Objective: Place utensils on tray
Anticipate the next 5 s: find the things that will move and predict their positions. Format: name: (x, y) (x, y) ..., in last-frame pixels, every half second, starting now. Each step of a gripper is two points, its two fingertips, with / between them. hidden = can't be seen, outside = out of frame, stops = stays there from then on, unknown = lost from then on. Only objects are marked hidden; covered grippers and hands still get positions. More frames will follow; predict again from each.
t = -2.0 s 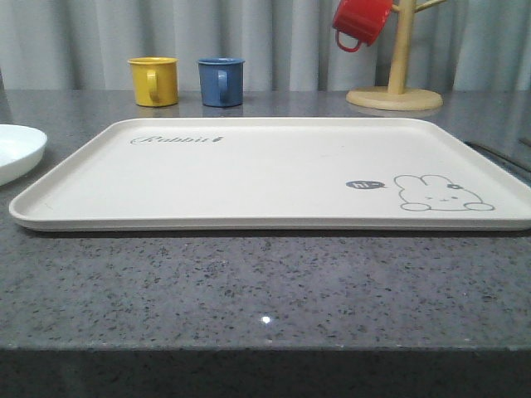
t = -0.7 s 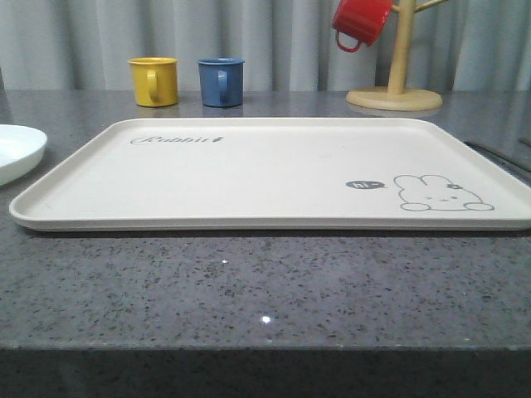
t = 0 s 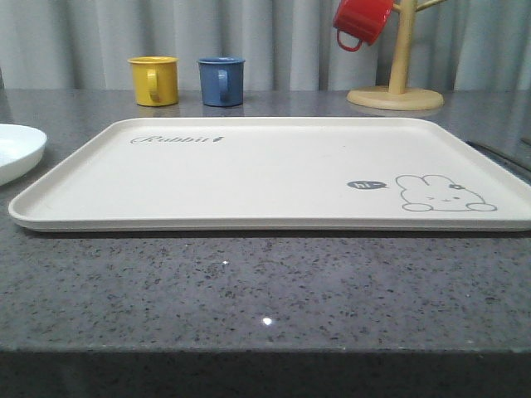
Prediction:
white plate: (17, 153) (17, 153) (17, 153) (17, 153) (17, 153) (66, 152) (125, 151) (180, 152) (181, 156) (181, 159) (180, 161)

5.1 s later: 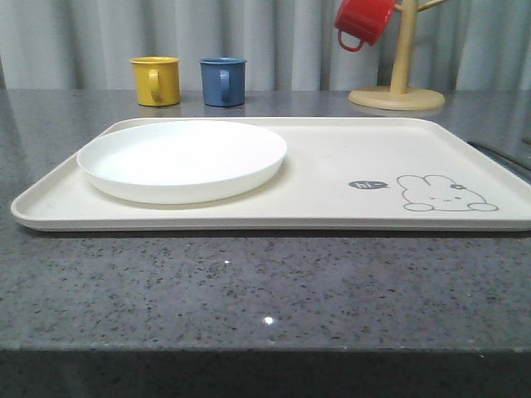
metal fork: (506, 159) (506, 159) (506, 159) (506, 159) (506, 159) (506, 159) (506, 159) (510, 161) (455, 141) (393, 122) (353, 166)
right gripper: outside outside outside outside outside outside (512, 160)/(529, 163) (514, 172)/(529, 176) (441, 144)/(454, 148) (361, 118)/(373, 121) (337, 160)/(350, 160)

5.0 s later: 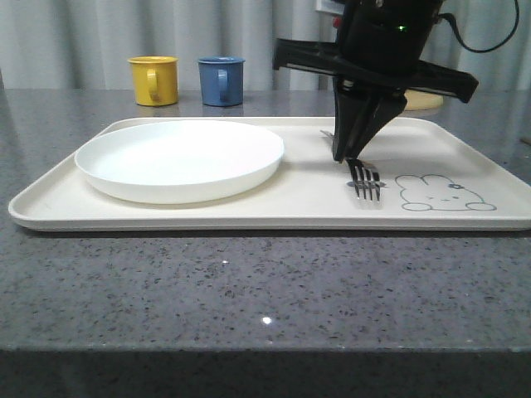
pair of metal chopsticks: (526, 142) (526, 142) (526, 142) (526, 142) (526, 142) (526, 142) hidden (495, 113) (433, 158) (412, 174) (412, 175)
right gripper: (338, 160)/(350, 160) (331, 163)/(344, 165) (329, 130)/(367, 138) outside outside outside outside outside (397, 167)/(414, 169) (387, 167)/(418, 170) (431, 106)/(470, 109)

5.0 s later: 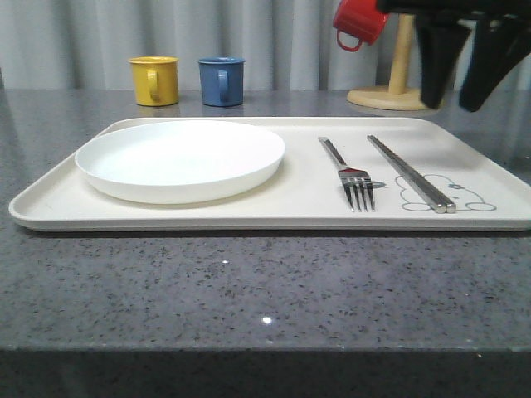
metal spoon: hidden hidden hidden hidden hidden (500, 94) (472, 162) (465, 169) stops
right gripper: (431, 106)/(470, 109) outside outside outside outside (471, 87)/(484, 89) (439, 149)/(453, 151) (432, 153)/(452, 156) (443, 55)/(462, 58) outside outside

